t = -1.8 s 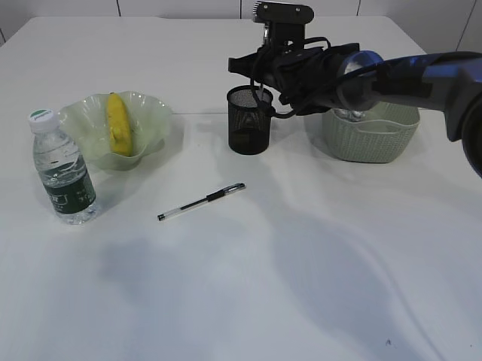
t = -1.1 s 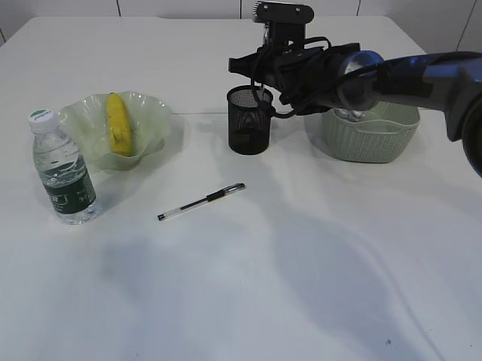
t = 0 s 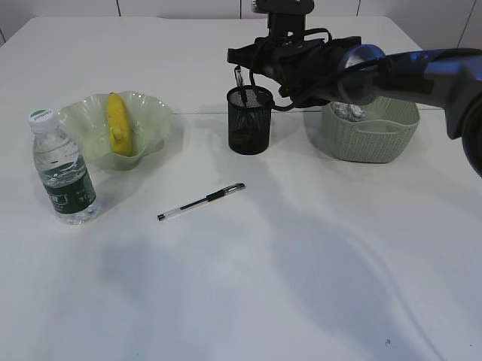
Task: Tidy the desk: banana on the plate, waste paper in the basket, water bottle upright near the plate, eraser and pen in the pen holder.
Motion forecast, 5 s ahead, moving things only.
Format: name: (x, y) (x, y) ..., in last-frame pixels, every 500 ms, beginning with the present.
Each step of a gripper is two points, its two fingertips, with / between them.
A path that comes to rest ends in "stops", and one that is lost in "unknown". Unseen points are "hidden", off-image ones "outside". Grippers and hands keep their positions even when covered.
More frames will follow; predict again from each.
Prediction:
robot's left gripper: outside outside outside outside outside outside outside outside/(77, 14) (85, 53)/(108, 69) (125, 42)/(147, 56) outside
robot's right gripper: (259, 51)/(268, 51) (263, 14)/(272, 14) outside outside outside outside outside outside outside outside outside

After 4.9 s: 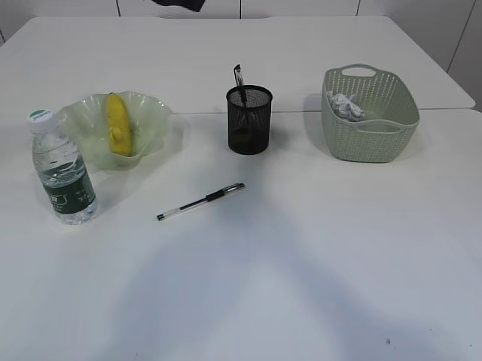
robot's left gripper: outside (222, 9)/(245, 21) (220, 31)/(243, 41) (214, 24)/(239, 32) (206, 27)/(231, 31) (222, 35)/(244, 44) (190, 100)/(203, 113) (186, 135)/(198, 147) (205, 164)/(216, 178) (218, 174)/(229, 191) (222, 162)/(233, 179)

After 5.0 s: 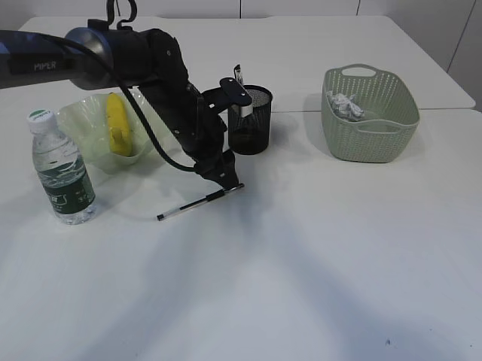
robot's left gripper: (222, 162)/(233, 179) (221, 173)/(233, 190) (222, 176)/(233, 192) (221, 178)/(233, 195) (220, 183)/(231, 200) (220, 184)/(231, 200) (215, 187)/(226, 203) (213, 192)/(219, 203) (214, 193)/(218, 200) (216, 192)/(218, 195) (223, 191)/(224, 192)

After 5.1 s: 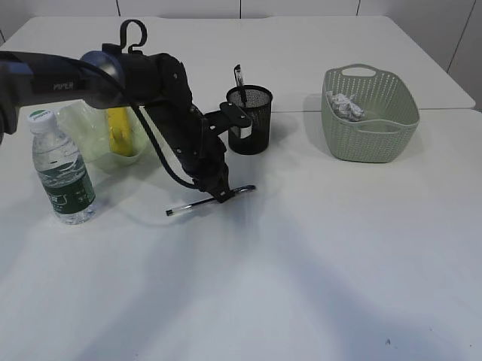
black and clear pen: (211, 200) (230, 190) (244, 150) (261, 108) (278, 66) (284, 48) (279, 38) (259, 36) (230, 39) (233, 43) (238, 46)
robot's left gripper: (225, 191)/(226, 193) (243, 179)/(245, 181) (253, 137)/(254, 138) (267, 87)/(269, 88) (282, 43)/(284, 43) (285, 17)/(287, 18) (286, 16)/(288, 16) (257, 8)/(259, 9) (227, 15)/(229, 16) (228, 36)/(231, 37) (236, 31)/(238, 32)

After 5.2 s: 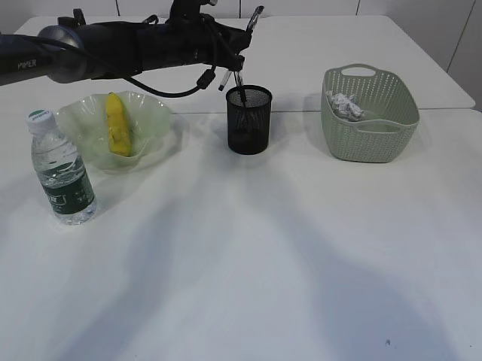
black and clear pen: (241, 48) (246, 48) (252, 47) (254, 55) (254, 62) (254, 68) (254, 74) (251, 95) (250, 108) stops
robot's left gripper: (240, 31)/(242, 32) (246, 23)/(248, 24) (252, 30)/(254, 31) (253, 40)/(255, 41) (254, 41)/(255, 42) (253, 56)/(255, 57) (252, 56)/(254, 57) (251, 55)/(255, 57) (250, 55)/(255, 57) (246, 45)/(251, 47) (223, 11)/(229, 13)

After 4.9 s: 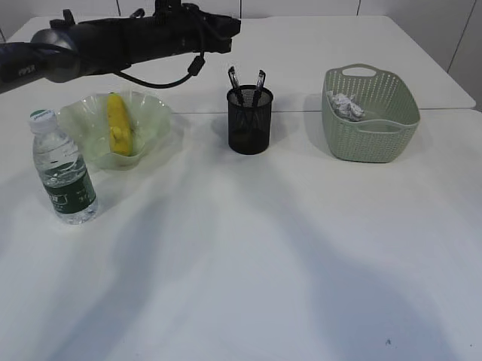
robot's left gripper: (227, 17)/(232, 19) outside outside outside stops

